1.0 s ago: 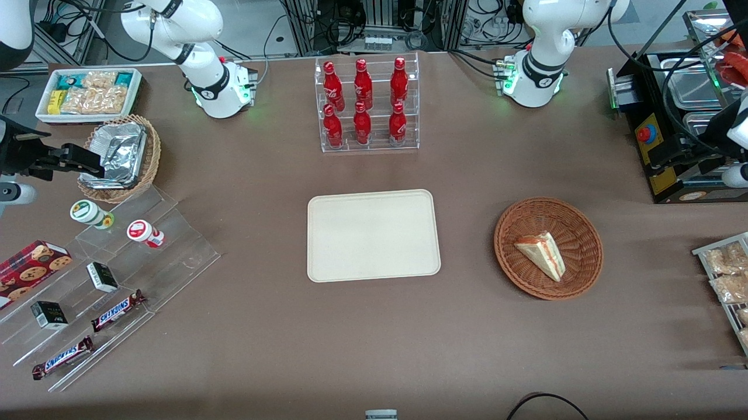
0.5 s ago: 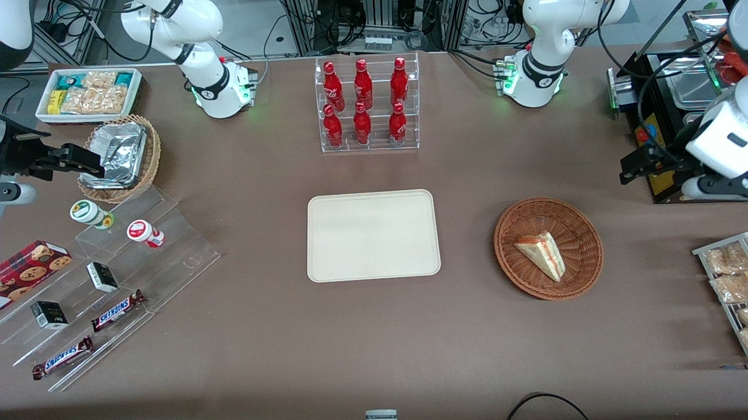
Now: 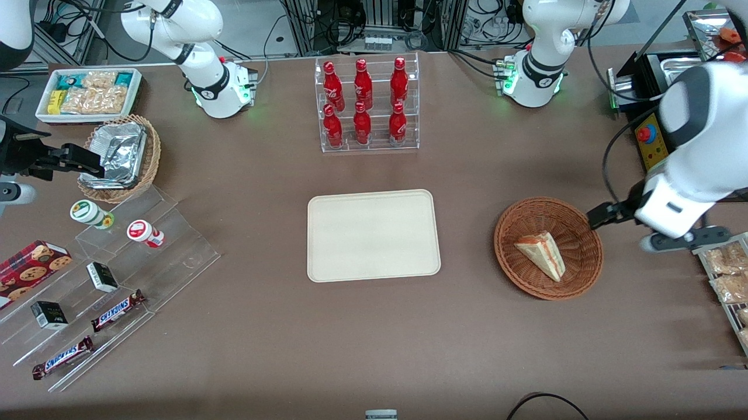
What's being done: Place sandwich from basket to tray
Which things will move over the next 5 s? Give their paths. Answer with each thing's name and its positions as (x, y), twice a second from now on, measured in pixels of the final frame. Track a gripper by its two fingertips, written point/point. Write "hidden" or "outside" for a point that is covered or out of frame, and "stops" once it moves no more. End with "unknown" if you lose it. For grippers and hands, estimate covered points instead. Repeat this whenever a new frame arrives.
triangular sandwich: (541, 254) (541, 254) (541, 254) (541, 254) (541, 255) (544, 257) (543, 255) (506, 251) (447, 244) (388, 236) (373, 239)
gripper: (591, 228)/(632, 221) (562, 246)/(591, 228) (547, 245)/(572, 228) (537, 248)/(562, 231) (531, 255)/(554, 239) (538, 254)/(546, 248) (551, 248)/(557, 244) (502, 240)/(509, 238) (430, 217)/(437, 216) (383, 215)/(390, 215) (372, 224)/(378, 224)

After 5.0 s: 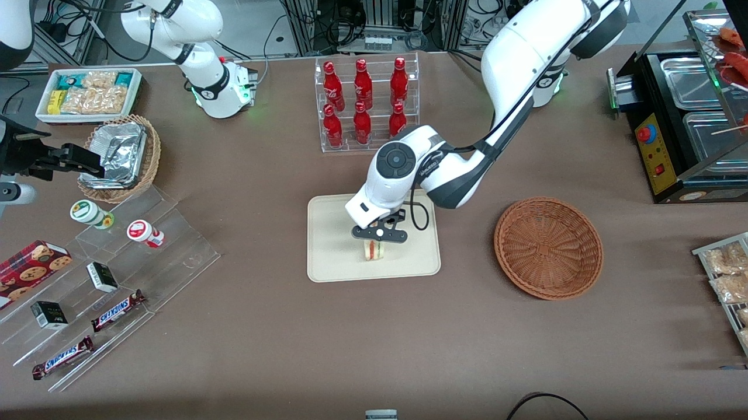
gripper: (372, 224)/(378, 224) (370, 226)/(376, 227) (372, 228)/(378, 228) (358, 220)/(376, 221) (351, 226)/(383, 227) (376, 239)/(411, 232) (461, 241)/(498, 224) (543, 228)/(584, 213) (624, 199)/(669, 189) (637, 179)/(683, 172) (656, 175)/(702, 168)

